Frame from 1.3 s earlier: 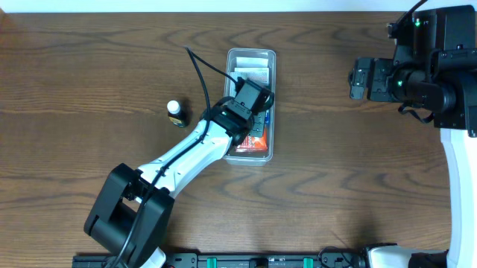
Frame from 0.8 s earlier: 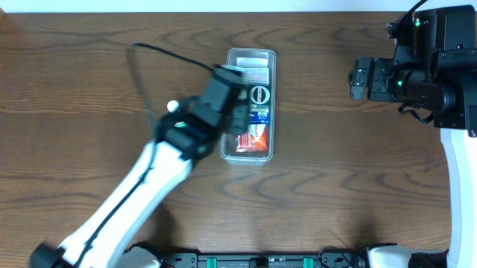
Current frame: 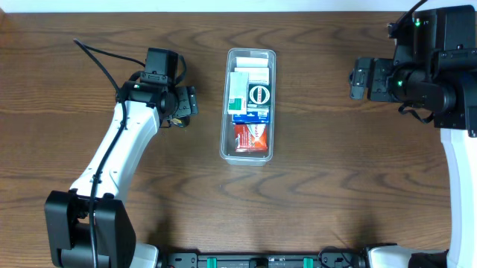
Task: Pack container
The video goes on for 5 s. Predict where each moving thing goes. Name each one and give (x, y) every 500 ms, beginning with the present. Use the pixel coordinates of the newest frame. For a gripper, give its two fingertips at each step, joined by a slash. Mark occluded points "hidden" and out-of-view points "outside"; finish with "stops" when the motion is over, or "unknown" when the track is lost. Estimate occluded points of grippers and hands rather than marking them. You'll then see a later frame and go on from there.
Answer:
small dark bottle with white cap: (177, 114) (177, 114) (177, 114) (177, 114) hidden hidden hidden hidden (259, 148) stops
robot's left gripper: (158, 109)/(188, 103) (164, 108)/(188, 104) (169, 106)/(179, 105) (166, 106)/(176, 105) (210, 118)/(220, 117) (241, 138)/(250, 137) (245, 145)/(253, 143) (240, 142)/(265, 137) (227, 128)/(267, 122) (105, 119)/(151, 105) (83, 125)/(129, 108)

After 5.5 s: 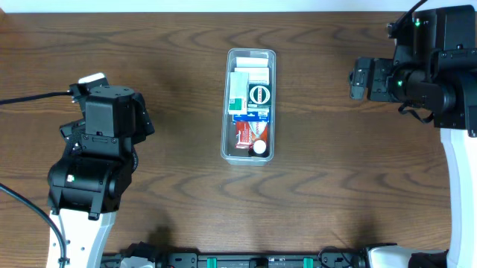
robot's left gripper: (83, 125)/(129, 108) (83, 125)/(129, 108) (82, 125)/(129, 109) (82, 125)/(129, 109) (82, 125)/(129, 109) (82, 125)/(129, 109) (82, 125)/(129, 109) (55, 177)/(106, 155) (57, 199)/(102, 173) (83, 191)/(121, 168) (96, 193)/(132, 173)
robot's right gripper: (351, 76)/(399, 79) (360, 78)/(411, 75) (364, 116)/(415, 112) (373, 161)/(424, 162) (356, 161)/(400, 161) (349, 159)/(391, 160) stops

